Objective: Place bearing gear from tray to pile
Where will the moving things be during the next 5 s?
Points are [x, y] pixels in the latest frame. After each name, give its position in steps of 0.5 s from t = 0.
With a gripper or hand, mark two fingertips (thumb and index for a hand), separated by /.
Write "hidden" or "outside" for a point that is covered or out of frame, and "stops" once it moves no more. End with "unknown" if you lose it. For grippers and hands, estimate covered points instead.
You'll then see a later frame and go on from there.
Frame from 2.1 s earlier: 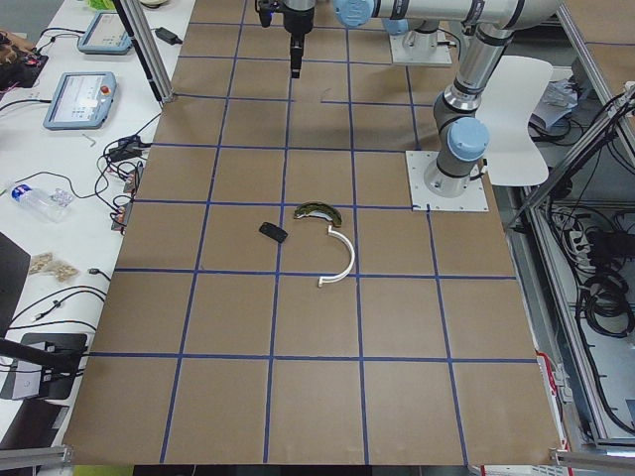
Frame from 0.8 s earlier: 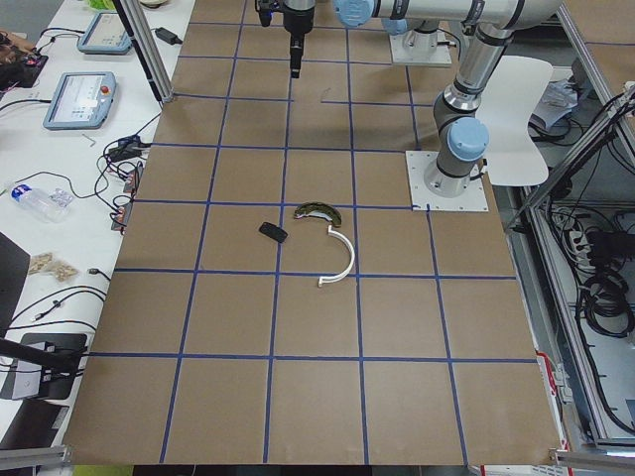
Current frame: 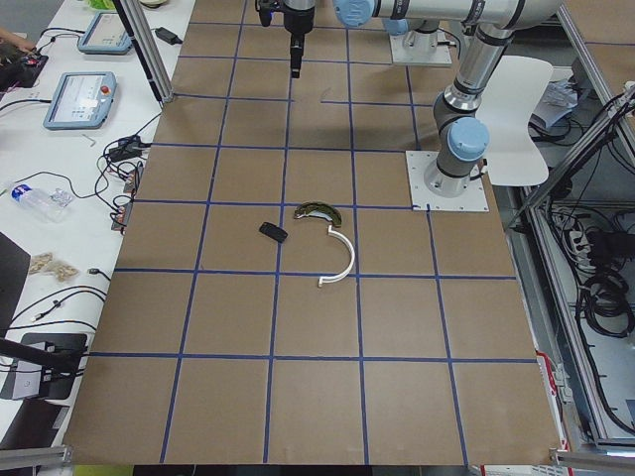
robot's left gripper: [295, 79]/[297, 59] [295, 79]/[297, 59] [295, 80]/[297, 60] [296, 81]/[298, 62] [296, 82]/[298, 62] [294, 82]/[295, 62] [288, 78]/[288, 58] [286, 87]/[288, 69] [285, 103]/[288, 87] [287, 115]/[291, 99] [289, 117]/[292, 104]
robot's right gripper: outside outside [294, 32]/[295, 29] [289, 78]/[292, 76] [295, 105]/[297, 101] [285, 88]/[291, 77] [279, 35]/[280, 22] outside outside outside outside

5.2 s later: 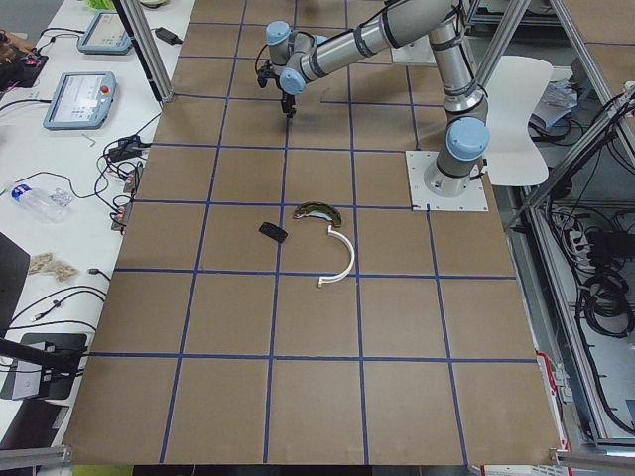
small black bearing gear: [293, 110] [293, 110] [286, 122] [274, 141] [275, 178] [277, 204] [279, 209] [281, 214] stops
robot's left gripper: [290, 118]/[293, 105] [293, 117]/[295, 109] [289, 113]/[291, 109] [275, 144]/[276, 139] [274, 190]/[276, 185] [281, 213]/[283, 208] [275, 213]/[283, 196] [265, 183]/[276, 164] [268, 158]/[275, 139] [273, 142]/[279, 123] [277, 134]/[281, 115]
robot's right gripper: outside outside outside outside outside outside outside [290, 25]/[291, 22] [288, 78]/[289, 74] [283, 91]/[285, 83] [271, 47]/[274, 33]

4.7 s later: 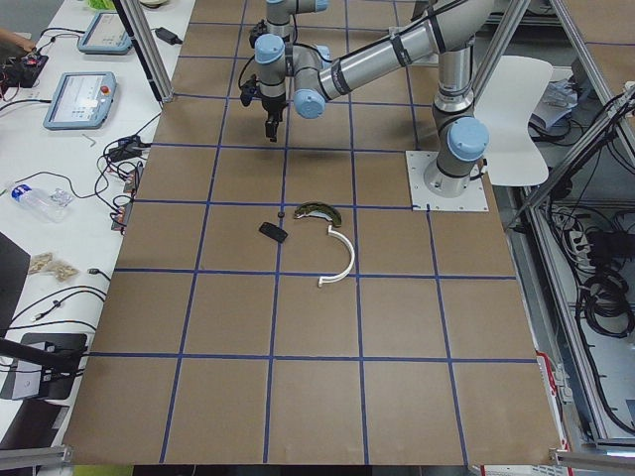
small black bearing gear: hidden hidden [285, 104] [285, 104] [285, 104] [285, 104] [282, 105] [280, 106] [277, 118] [274, 154] [272, 190]
human hand: [33, 49]/[30, 54] [33, 49]/[29, 54] [33, 49]/[29, 54] [33, 49]/[29, 54] [33, 49]/[29, 54] [33, 48]/[29, 53] [36, 43]/[32, 48] [39, 37]/[35, 43] [41, 33]/[38, 39] stops
robot's left gripper: [274, 141]/[280, 122] [279, 126]/[283, 108] [284, 107]/[286, 90] [284, 105]/[285, 90] [282, 107]/[284, 96] [282, 109]/[283, 101] [283, 108]/[284, 102] [283, 108]/[283, 103] [275, 113]/[276, 109] [265, 141]/[267, 137] [265, 187]/[268, 183]
robot's right gripper: [278, 84]/[281, 74] [272, 26]/[274, 12] outside outside outside stops

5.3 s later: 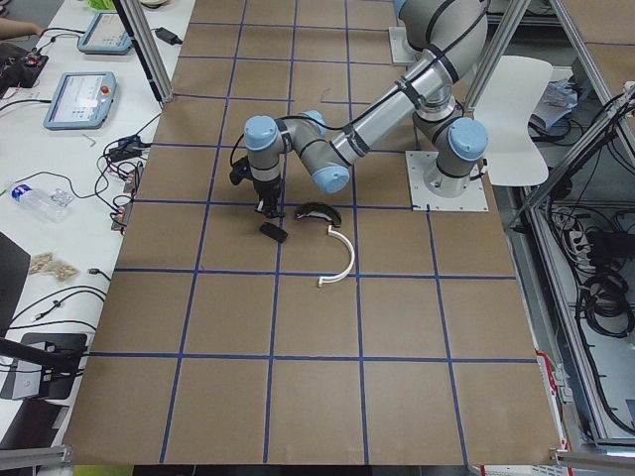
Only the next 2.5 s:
small black bearing gear: [270, 215] [284, 223] [297, 230] stops
robot's left gripper: [270, 216]/[273, 211] [290, 228]/[292, 222] [291, 230]/[297, 217] [277, 197]/[290, 176] [277, 119]/[286, 99] [285, 76]/[291, 58]

